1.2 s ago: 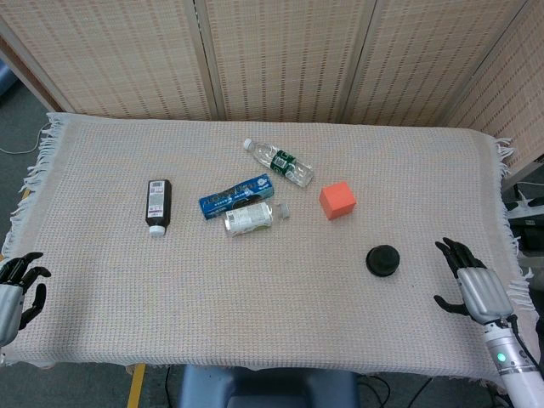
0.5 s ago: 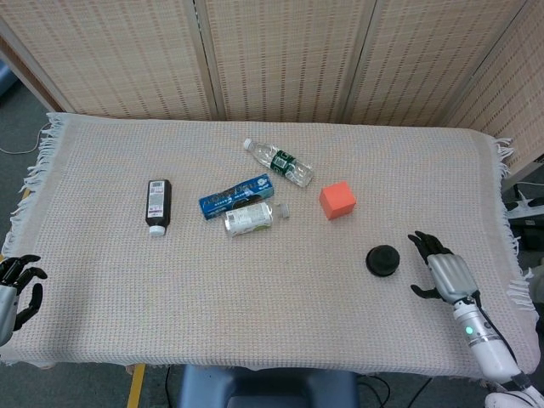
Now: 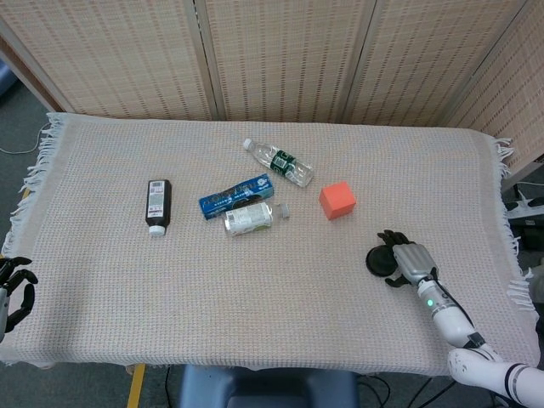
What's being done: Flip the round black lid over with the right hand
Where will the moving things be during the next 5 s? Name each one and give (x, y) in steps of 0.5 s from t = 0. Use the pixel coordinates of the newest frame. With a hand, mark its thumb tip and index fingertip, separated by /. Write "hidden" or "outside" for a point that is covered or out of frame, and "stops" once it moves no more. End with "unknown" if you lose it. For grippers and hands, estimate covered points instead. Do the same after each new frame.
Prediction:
round black lid: (383, 260) (381, 260) (381, 260) (380, 251) (384, 240) (403, 240) (396, 240) (391, 237) (411, 232) (390, 255) (388, 262)
round black base with dice: (382, 262) (381, 261) (380, 260) (379, 252) (383, 242) (401, 241) (395, 241) (391, 239) (411, 233) (390, 256) (387, 263)
right robot hand: (385, 280)/(377, 235) (377, 277)/(369, 234) (378, 276)/(371, 244) (376, 268)/(371, 235) (380, 258)/(377, 223) (398, 257)/(395, 223) (392, 258)/(389, 223) (388, 255)/(385, 220) (407, 249)/(404, 216) (387, 271)/(383, 239) (385, 279)/(379, 247)

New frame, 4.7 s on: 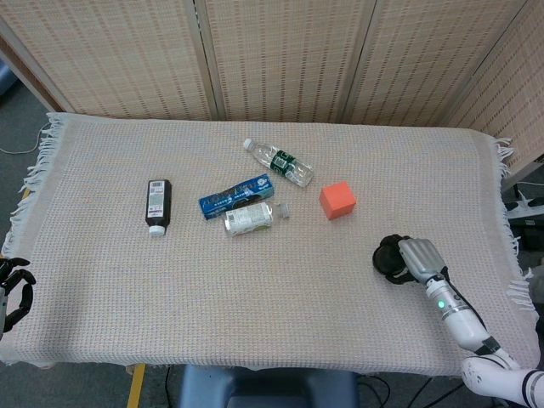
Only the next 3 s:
round black lid: (389, 259) (388, 264) (389, 259) (389, 259) (391, 258) (392, 251) (414, 280)
right robot hand: (386, 275)/(381, 244) (385, 281)/(377, 249) (391, 274)/(381, 241) (394, 273)/(384, 232) (394, 273)/(387, 242) (394, 266)/(388, 235) (416, 292)/(410, 263)

